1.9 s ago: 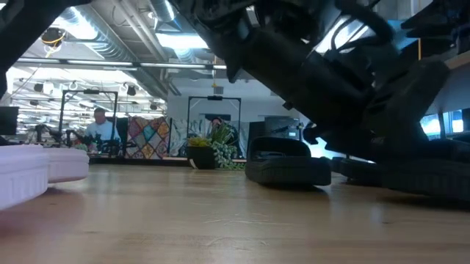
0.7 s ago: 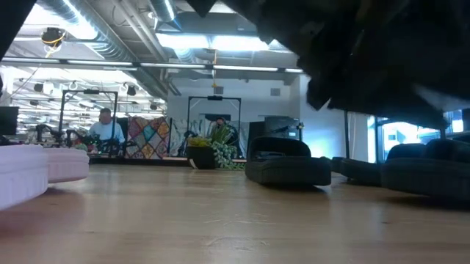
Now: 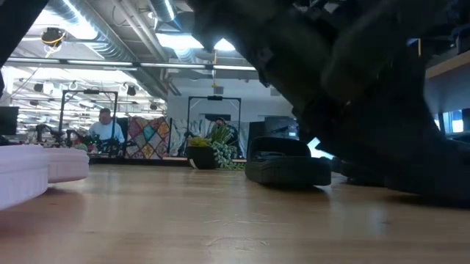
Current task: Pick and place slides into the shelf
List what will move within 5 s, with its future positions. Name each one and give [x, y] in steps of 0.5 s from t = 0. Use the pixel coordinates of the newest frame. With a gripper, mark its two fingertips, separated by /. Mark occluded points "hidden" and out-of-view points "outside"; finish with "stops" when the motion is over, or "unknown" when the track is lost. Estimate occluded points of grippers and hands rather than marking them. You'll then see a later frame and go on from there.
black slide sandal: [288, 164] [288, 164] [288, 164] [288, 164] [288, 164] [288, 164] [288, 164] [288, 162] [284, 157] [304, 85] [294, 33]
robot's left gripper: [409, 177]/[450, 177] [397, 175]/[432, 169] [352, 94]/[383, 63] [306, 90]/[329, 76] [274, 104]/[289, 105] [287, 122]/[294, 129] [280, 130]/[285, 143] [268, 145]/[271, 156] [270, 149]/[271, 149] [289, 109]/[289, 109] [296, 29]/[296, 29]
robot's right gripper: [406, 26]/[411, 35] [406, 26]/[411, 35] [406, 27]/[411, 36] [406, 27]/[411, 36] [406, 27]/[411, 36] [406, 27]/[411, 36] [406, 27]/[411, 36] [406, 27]/[411, 36] [406, 26]/[410, 36] [403, 7]/[399, 23] outside/[384, 19]

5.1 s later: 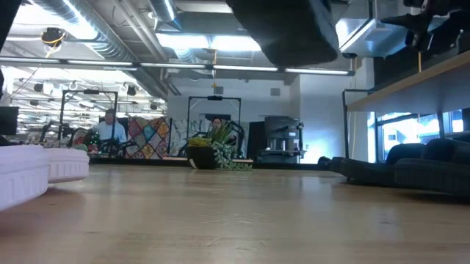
black slide sandal: [288, 25] [288, 17] [279, 6] [273, 3] hidden hidden hidden hidden hidden hidden hidden
robot's left gripper: [294, 22]/[294, 22] [298, 4]/[298, 4] outside outside outside outside outside outside outside outside outside
robot's right gripper: outside/[383, 19] outside outside outside outside outside outside outside/[265, 1] outside outside outside

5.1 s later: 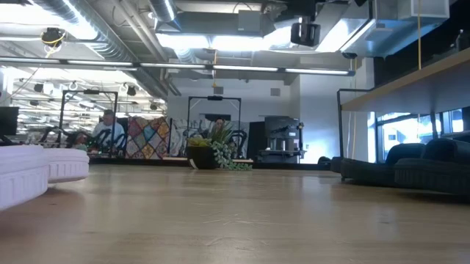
robot's left gripper: outside outside outside outside outside [134, 3]/outside outside outside [198, 26]/outside [199, 32]/[206, 5] [206, 19]/[209, 10]

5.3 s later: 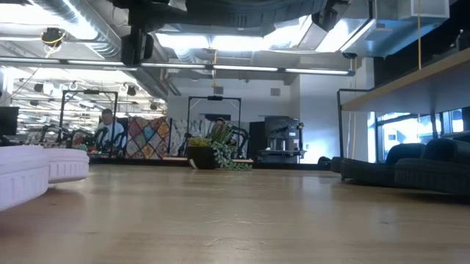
black slide sandal: [253, 11] [272, 6] [337, 16] [373, 37] [382, 72] [376, 99] [369, 89] [377, 135] [386, 135] [386, 150] [386, 168]
robot's left gripper: [211, 20]/[213, 12] [215, 1]/outside [212, 24]/[215, 14] [292, 33]/[299, 18] [301, 66]/[308, 53] [279, 95]/[286, 82] [272, 88]/[279, 75] [280, 153]/[302, 121] [303, 143]/[325, 106] [292, 151]/[327, 86] [292, 166]/[325, 109]

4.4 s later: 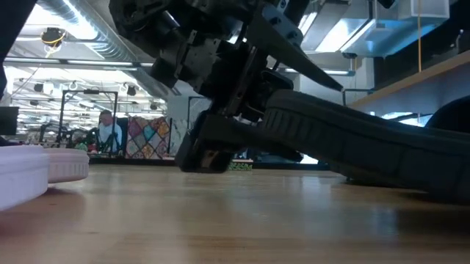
black slide sandal: [386, 147] [386, 164] [384, 178] [379, 183] [380, 183] [395, 186] [410, 189] [426, 190] [445, 188] [457, 186] [457, 186]
robot's left gripper: [294, 153]/[330, 89] [290, 166]/[323, 107] [270, 189]/[304, 143] [256, 192]/[286, 159] [229, 126]/[234, 104] [221, 151]/[209, 149] [263, 183]/[255, 187] [390, 199]/[423, 209] [417, 162]/[461, 157] [442, 146]/outside [403, 178]/[446, 173]
robot's right gripper: outside outside outside outside outside outside outside/[356, 1] outside/[364, 9] stops

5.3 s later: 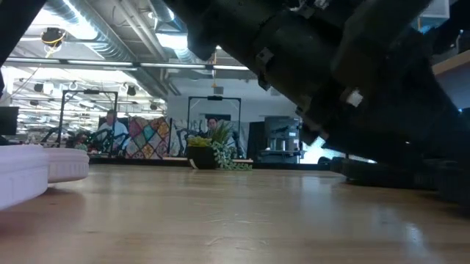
robot's left gripper: [420, 168]/outside [450, 192]/outside outside [339, 190]/[361, 192] [273, 87]/[297, 61] outside outside [89, 17]/outside outside/[2, 66] outside outside
robot's right gripper: outside/[366, 10] outside/[364, 9] outside/[365, 9] outside/[364, 8] outside outside outside outside outside outside/[328, 7] outside/[328, 6]

